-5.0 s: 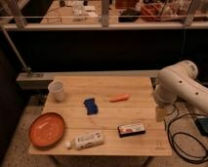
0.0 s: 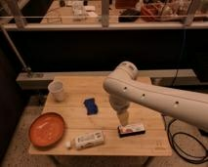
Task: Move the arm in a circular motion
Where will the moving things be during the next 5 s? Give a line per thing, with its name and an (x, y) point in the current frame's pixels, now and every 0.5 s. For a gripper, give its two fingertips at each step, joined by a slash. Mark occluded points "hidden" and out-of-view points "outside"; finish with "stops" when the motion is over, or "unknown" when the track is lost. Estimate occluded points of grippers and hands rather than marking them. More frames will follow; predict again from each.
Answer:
robot's right gripper: (126, 125)/(113, 102) (124, 124)/(111, 103) (123, 123)/(109, 102) (121, 122)/(107, 101) (122, 121)/(108, 100) (123, 120)/(108, 100) (124, 119)/(108, 99) (116, 114)/(101, 96) (101, 103)/(87, 87) (106, 94)/(95, 78) (125, 89)/(116, 72)

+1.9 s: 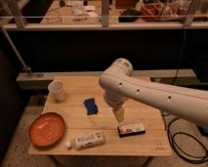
robot's right gripper: (121, 121)/(107, 100) (123, 120)/(108, 100) (123, 119)/(108, 99) (119, 116)/(104, 97) (102, 105)/(88, 89) (103, 96)/(92, 79) (122, 90)/(113, 73) (140, 91)/(132, 73) (143, 100)/(135, 81) (133, 113)/(124, 92) (117, 113)/(106, 93)

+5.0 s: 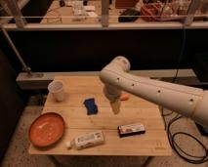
robot's right gripper: (117, 113)/(106, 93) (107, 102)/(95, 85) (117, 91)/(106, 74) (135, 88)/(126, 71) (141, 101)/(132, 82) (138, 116)/(127, 96) (117, 117)/(104, 98) (103, 106)/(89, 89) (110, 94)/(99, 78) (131, 90)/(121, 73) (143, 98)/(134, 80)

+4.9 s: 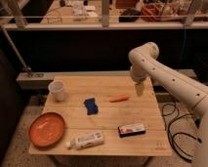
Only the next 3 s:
robot's right gripper: (141, 96)/(132, 78) (143, 110)/(133, 90) (128, 119)/(116, 98) (107, 111)/(93, 94) (104, 96)/(92, 80) (119, 91)/(109, 75) (138, 95)/(129, 78)

